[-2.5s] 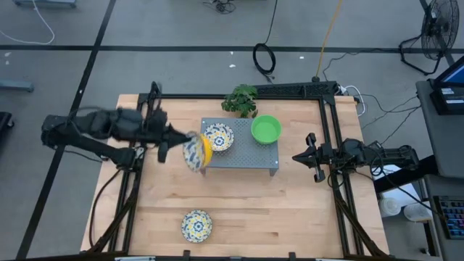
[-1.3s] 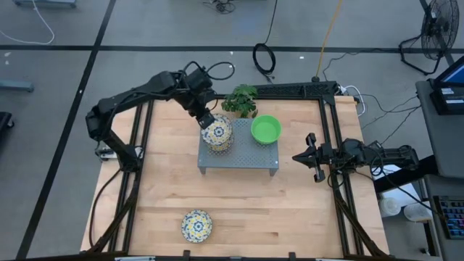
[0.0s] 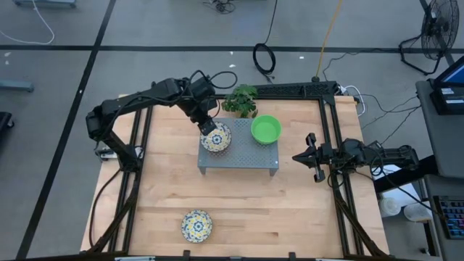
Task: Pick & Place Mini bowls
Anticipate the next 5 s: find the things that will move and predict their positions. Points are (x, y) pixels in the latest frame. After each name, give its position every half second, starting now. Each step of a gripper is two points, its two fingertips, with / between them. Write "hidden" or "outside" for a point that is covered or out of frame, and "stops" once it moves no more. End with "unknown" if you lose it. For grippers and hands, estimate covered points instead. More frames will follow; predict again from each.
robot's left gripper: (209, 124)/(210, 126) (212, 119)/(214, 121) (211, 135)/(211, 143) (189, 186)/(191, 198) (186, 198)/(188, 208) (190, 208)/(192, 216) stops

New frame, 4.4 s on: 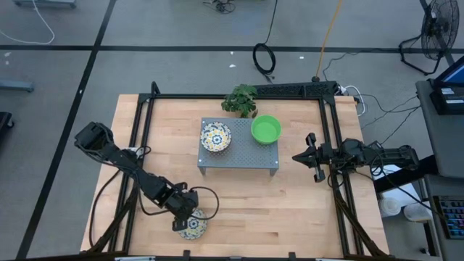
floral ceramic bowl: (191, 223) (191, 223) (191, 224) (189, 228) (198, 229) (209, 181) (214, 137) (216, 123) (216, 128) (216, 133) (216, 136)
robot's left gripper: (190, 207)/(191, 215) (190, 207)/(191, 215) (191, 208)/(191, 214) (190, 213)/(190, 213) (204, 210)/(204, 210) (212, 159)/(212, 159) (210, 116)/(210, 116) (210, 113)/(210, 113) (210, 123)/(210, 123) (207, 125)/(208, 127) (203, 119)/(206, 123)

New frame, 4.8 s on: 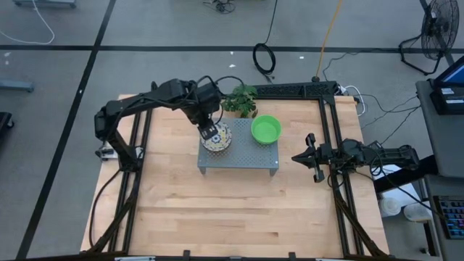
robot's left gripper: (206, 123)/(209, 127) (199, 107)/(202, 112) (178, 124)/(177, 132) (183, 136)/(183, 143) (185, 141)/(185, 146) stops

